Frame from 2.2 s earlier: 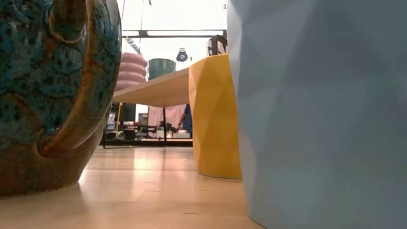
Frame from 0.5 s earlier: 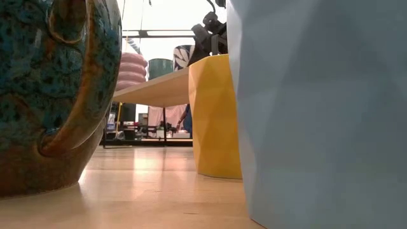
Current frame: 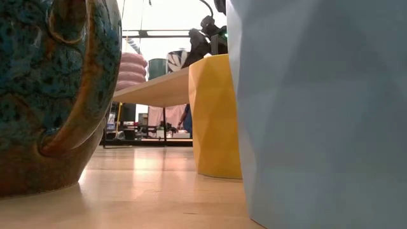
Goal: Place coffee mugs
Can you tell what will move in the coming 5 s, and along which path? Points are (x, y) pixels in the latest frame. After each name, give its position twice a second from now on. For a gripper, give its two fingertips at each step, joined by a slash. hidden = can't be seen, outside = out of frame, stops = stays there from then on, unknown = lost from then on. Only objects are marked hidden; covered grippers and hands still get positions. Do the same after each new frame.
robot's right gripper: (184, 70)/(200, 79) (182, 73)/(197, 82) (181, 71)/(196, 79) (197, 61)/(210, 69) (255, 80)/(268, 84) (290, 106)/(306, 104) (294, 127)/(309, 125) (298, 130)/(304, 129) (286, 120)/(287, 120) (250, 69)/(251, 69) (223, 36)/(224, 37)

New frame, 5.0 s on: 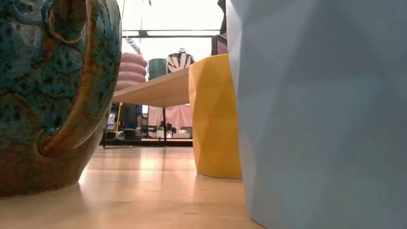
mauve mug: (235, 48) (219, 33) (217, 43) (220, 53) (224, 58) (226, 62) (222, 62) (215, 61) (209, 60) stops
robot's right gripper: (223, 36)/(224, 37) (211, 20)/(212, 21) (210, 28)/(211, 29) (208, 50)/(209, 51) (208, 55)/(209, 56) (209, 55)/(210, 56) (211, 57)/(212, 58) (202, 54)/(206, 59) (199, 46)/(206, 54) (220, 31)/(227, 39) (226, 47)/(236, 55)

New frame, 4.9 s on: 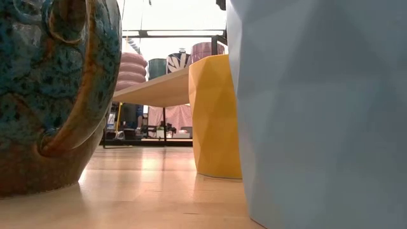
robot's left gripper: outside outside outside outside outside outside (97, 4)/outside (84, 4)/outside (107, 4)/outside (94, 14)/outside (96, 29)/(137, 7)
robot's right gripper: (227, 38)/(235, 47) (213, 68)/(228, 76) (210, 70)/(225, 77) (207, 67)/(222, 76) (223, 47)/(235, 59) (250, 28)/(258, 39) (273, 10)/(277, 24) outside/(277, 13) outside/(274, 10) stops

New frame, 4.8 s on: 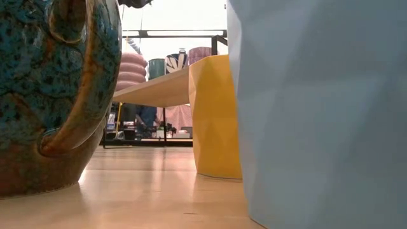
teal and brown glazed mug: (48, 90) (46, 90) (26, 87) (55, 50) (97, 30) (133, 24) (141, 38) (144, 44) (145, 49) (147, 55) (148, 57)
robot's left gripper: (108, 26)/(146, 4) (87, 57)/(121, 40) (33, 39)/(37, 30) (27, 18)/(21, 12) outside (126, 7)/(124, 7) (135, 31)/(132, 30) (135, 33)/(133, 33) (139, 42)/(136, 41) (139, 46)/(137, 45) (140, 48)/(137, 47)
robot's right gripper: outside/(272, 10) outside/(271, 9) outside/(270, 8) outside/(269, 7) outside/(268, 7) outside/(267, 12) outside/(262, 11) outside/(262, 11) outside/(260, 9) stops

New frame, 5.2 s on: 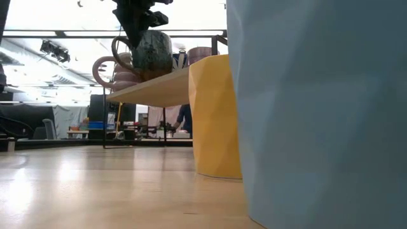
robot's left gripper: (141, 48)/(137, 47) (143, 49)/(136, 47) (139, 40)/(133, 37) (153, 23)/(148, 20) (186, 29)/(183, 29) (180, 49)/(174, 51) (172, 53)/(165, 55) (168, 53)/(161, 55) (168, 50)/(161, 53) (175, 29)/(171, 30) outside
robot's right gripper: outside/(259, 8) outside/(259, 8) outside/(259, 8) outside/(259, 8) outside/(257, 6) outside/(256, 5) outside/(255, 4) outside/(255, 4) outside/(255, 3) outside/(255, 11) (246, 13)/(248, 28)

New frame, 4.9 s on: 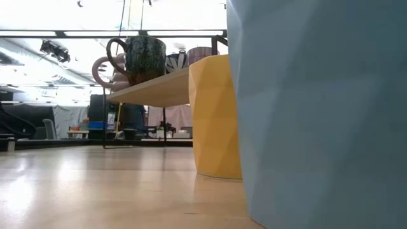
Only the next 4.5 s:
yellow faceted mug: (233, 116) (233, 116) (233, 116) (233, 116) (233, 116) (233, 116) (233, 116) (249, 110) (227, 69) (205, 27)
robot's left gripper: outside outside outside (214, 13)/outside (187, 53)/(200, 41) (180, 76)/(209, 62) (191, 101)/(211, 93) (219, 93)/(221, 92) (221, 58)/(223, 56) (185, 18)/(187, 16)
robot's right gripper: (242, 15)/(245, 29) outside/(273, 17) outside/(305, 4) outside outside outside outside outside outside outside

